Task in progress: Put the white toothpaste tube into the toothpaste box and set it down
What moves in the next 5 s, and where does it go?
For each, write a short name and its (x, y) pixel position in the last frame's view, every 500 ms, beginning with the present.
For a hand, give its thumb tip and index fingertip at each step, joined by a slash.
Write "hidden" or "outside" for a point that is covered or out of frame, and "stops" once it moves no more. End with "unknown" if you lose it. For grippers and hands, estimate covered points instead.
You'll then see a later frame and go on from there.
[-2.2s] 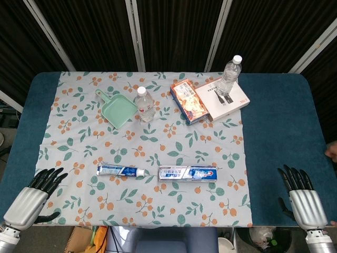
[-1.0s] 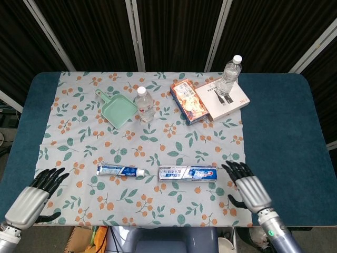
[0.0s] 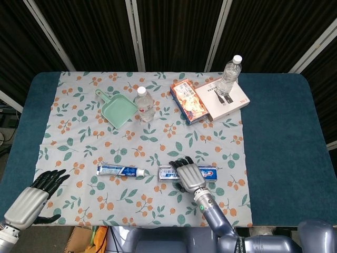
blue and white toothpaste tube: (121, 170) (121, 170) (121, 170) (121, 170) (121, 170) (121, 170) (118, 161) (120, 144) (140, 137) (152, 141) (167, 143)
blue and white toothpaste box: (188, 173) (190, 178) (194, 172) (203, 165) (210, 163) (213, 162) (213, 162) (210, 163) (208, 163) (210, 160) (211, 160)
left robot hand: (61, 216)/(69, 176) (63, 212)/(73, 175) (85, 194)/(98, 166) (102, 182)/(115, 160) (107, 179)/(117, 160) (108, 177)/(116, 160) (103, 164)/(111, 150) (102, 145)/(112, 131) (119, 137)/(130, 123) (132, 139)/(145, 126) (151, 140)/(164, 128)
right robot hand: (177, 184)/(170, 163) (179, 184)/(173, 166) (181, 177)/(177, 159) (189, 170)/(186, 152) (195, 167)/(192, 149) (198, 166)/(196, 148) (198, 166)/(196, 148) (195, 167)/(193, 148) (192, 167)/(191, 147) (195, 165)/(194, 145) (195, 163)/(196, 143)

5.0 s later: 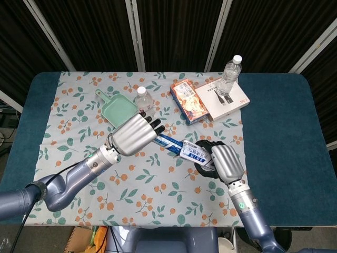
blue and white toothpaste tube: (167, 143) (187, 141) (206, 129) (221, 120) (241, 116) (275, 112) hidden hidden hidden hidden hidden
blue and white toothpaste box: (211, 160) (216, 156) (225, 147) (236, 141) (249, 137) (279, 121) (260, 134) (250, 157) (231, 177) (221, 183) (217, 184)
left robot hand: (151, 140)/(164, 128) (179, 145)/(189, 137) (192, 137)/(205, 126) (187, 130)/(204, 116) (140, 132)/(165, 107) (90, 163)/(101, 141) (70, 206)/(82, 181) (70, 207)/(82, 181) (70, 206)/(81, 180) (70, 205)/(80, 179) (69, 204)/(78, 178)
right robot hand: (195, 163)/(196, 143) (201, 159)/(204, 138) (211, 146)/(219, 126) (227, 135)/(237, 117) (243, 131)/(257, 116) (275, 122)/(300, 108) (256, 131)/(274, 116) (243, 151)/(252, 137) (220, 175)/(224, 162) (209, 182)/(212, 166) (207, 184)/(209, 161)

